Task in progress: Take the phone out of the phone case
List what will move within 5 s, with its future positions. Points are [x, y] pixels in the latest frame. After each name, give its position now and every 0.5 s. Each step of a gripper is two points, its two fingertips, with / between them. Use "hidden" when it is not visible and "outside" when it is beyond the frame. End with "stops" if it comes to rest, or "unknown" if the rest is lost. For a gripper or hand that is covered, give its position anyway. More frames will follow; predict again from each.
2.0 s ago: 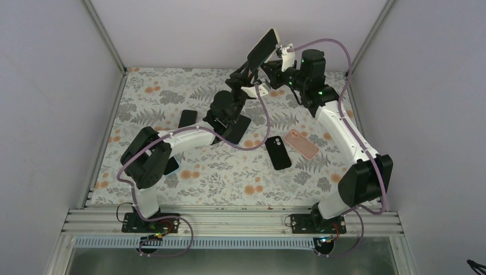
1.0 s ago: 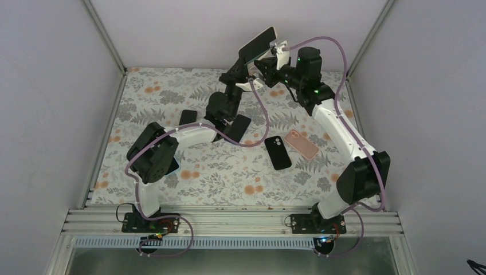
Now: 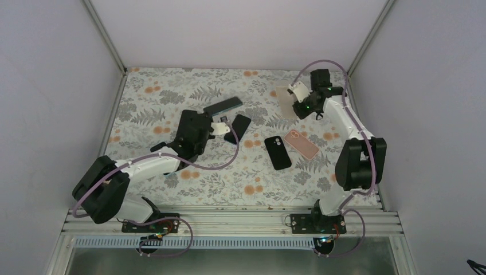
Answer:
black phone: [223, 106] [216, 124] [211, 135] [210, 136] [210, 138] [207, 136] [207, 131] stops
beige phone case: [286, 102] [278, 112] [273, 119] stops
robot's left gripper: [209, 111]/[209, 112] [200, 136]/[200, 137] [199, 137]/[198, 149] [190, 117]/[195, 135] [136, 118]/[136, 118] [132, 136]/[132, 136] [139, 146]/[139, 146] [140, 146]/[140, 146] [144, 137]/[144, 137] [153, 142]/[153, 142] [153, 149]/[153, 149]
robot's right gripper: [295, 110]/[296, 110] [280, 125]/[280, 125] [280, 123]/[287, 122] [268, 126]/[275, 118] [234, 141]/[234, 140] [223, 139]/[223, 138] [217, 143]/[217, 142] [192, 163]/[192, 162] [184, 178]/[184, 177] [181, 170]/[181, 170] [189, 161]/[189, 161]

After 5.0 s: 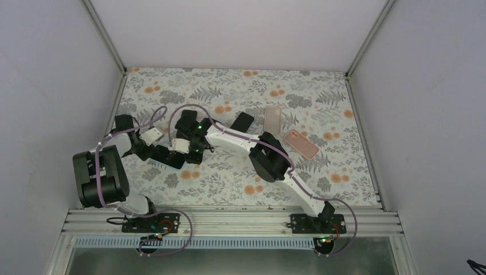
black phone: [167, 157] [184, 161] [185, 161] [185, 161] [185, 160] [185, 160] [189, 144] [191, 135] stops
light blue phone case: [167, 157] [184, 161] [185, 161] [185, 161] [185, 160] [185, 160] [189, 144] [191, 135] stops
robot's left gripper: [153, 150]/[153, 150] [155, 153]/[165, 163] [125, 127]/[146, 137] [123, 123]/[145, 131] [124, 124]/[146, 132] [127, 124]/[149, 132] [153, 131]/[164, 135] [178, 134]/[182, 134] [181, 129]/[182, 129] [182, 129]/[182, 129] [186, 130]/[186, 130]
robot's right gripper: [190, 161]/[190, 160] [195, 160]/[197, 140] [194, 169]/[191, 148] [190, 172]/[187, 151] [190, 172]/[187, 151] [189, 169]/[187, 152] [194, 151]/[195, 133] [194, 137]/[196, 118] [193, 137]/[195, 118] [194, 139]/[195, 120] [195, 143]/[197, 119]

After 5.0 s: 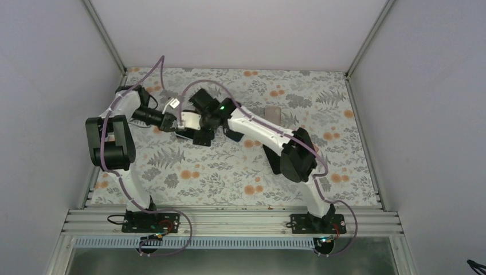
black phone: [193, 133] [228, 123] [247, 121] [247, 122] [248, 122] [252, 122] [253, 124] [253, 126] [256, 115] [262, 101] [273, 76]
light blue phone case: [193, 133] [228, 123] [247, 121] [247, 122] [248, 122] [252, 122] [253, 124] [253, 125] [256, 115] [262, 101] [273, 76]
robot's left gripper: [186, 128]/[187, 128] [219, 106]/[219, 108] [236, 115]/[236, 117] [234, 118]/[234, 121] [235, 119]/[235, 122] [241, 120]/[240, 122] [247, 117]/[246, 119] [247, 121]/[247, 124] [246, 113]/[246, 116] [241, 56]/[253, 82] [265, 71]/[276, 97]
robot's right gripper: [196, 142]/[199, 118] [244, 127]/[246, 104] [264, 133]/[265, 113] [265, 134]/[267, 116] [265, 131]/[267, 115] [270, 124]/[273, 109] [268, 121]/[273, 106] [257, 130]/[256, 114] [256, 120]/[256, 119] [266, 108]/[267, 107] [278, 81]/[279, 81]

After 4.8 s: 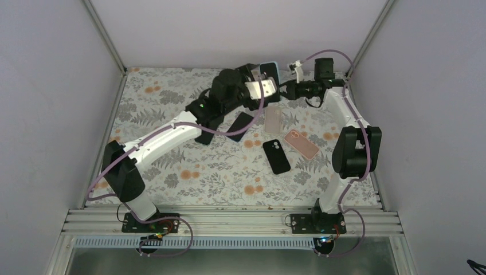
black phone: [270, 81] [279, 66] [276, 67] [273, 66] [272, 66] [270, 66] [270, 66] [271, 64] [270, 61] [268, 57] [267, 53]
light blue phone case: [270, 81] [280, 66] [277, 67] [274, 66] [272, 66] [271, 66] [271, 66] [272, 64] [271, 62] [270, 58] [270, 54]
robot's left gripper: [258, 65]/[269, 92] [268, 75]/[280, 99] [271, 72]/[284, 93] [268, 67]/[282, 88] [266, 67]/[280, 88] [264, 73]/[278, 93] [263, 69]/[277, 90] [262, 66]/[277, 86] [260, 64]/[272, 80] [264, 74]/[269, 79] [262, 68]/[264, 71]
robot's right gripper: [274, 90]/[275, 90] [281, 75]/[282, 75] [276, 77]/[277, 77] [276, 77]/[277, 77] [275, 76]/[276, 76] [273, 76]/[274, 76] [273, 76]/[274, 76] [273, 74]/[274, 73] [271, 72]/[272, 72] [267, 73]/[268, 73] [265, 68]/[266, 68]

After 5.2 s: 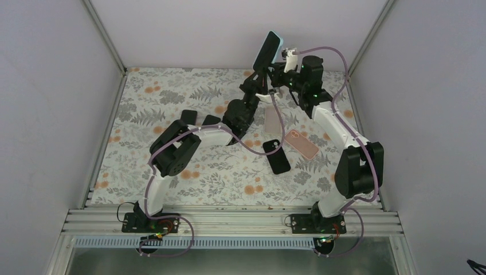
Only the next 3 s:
black phone: [267, 52] [256, 54] [237, 66] [190, 81] [145, 101] [148, 122] [149, 134]
light blue phone case: [270, 53] [268, 57] [283, 73] [298, 93] [311, 110] [321, 119] [327, 125]
robot's left gripper: [261, 67]/[263, 70] [253, 67]/[256, 69] [238, 65]/[239, 66] [189, 94]/[190, 95] [150, 114]/[150, 115] [150, 126]/[151, 129] [140, 116]/[152, 134]
robot's right gripper: [264, 67]/[265, 67] [259, 66]/[261, 65] [291, 79]/[293, 78] [302, 104]/[304, 103] [314, 121]/[315, 121] [328, 130]/[330, 130] [328, 129]/[346, 130]

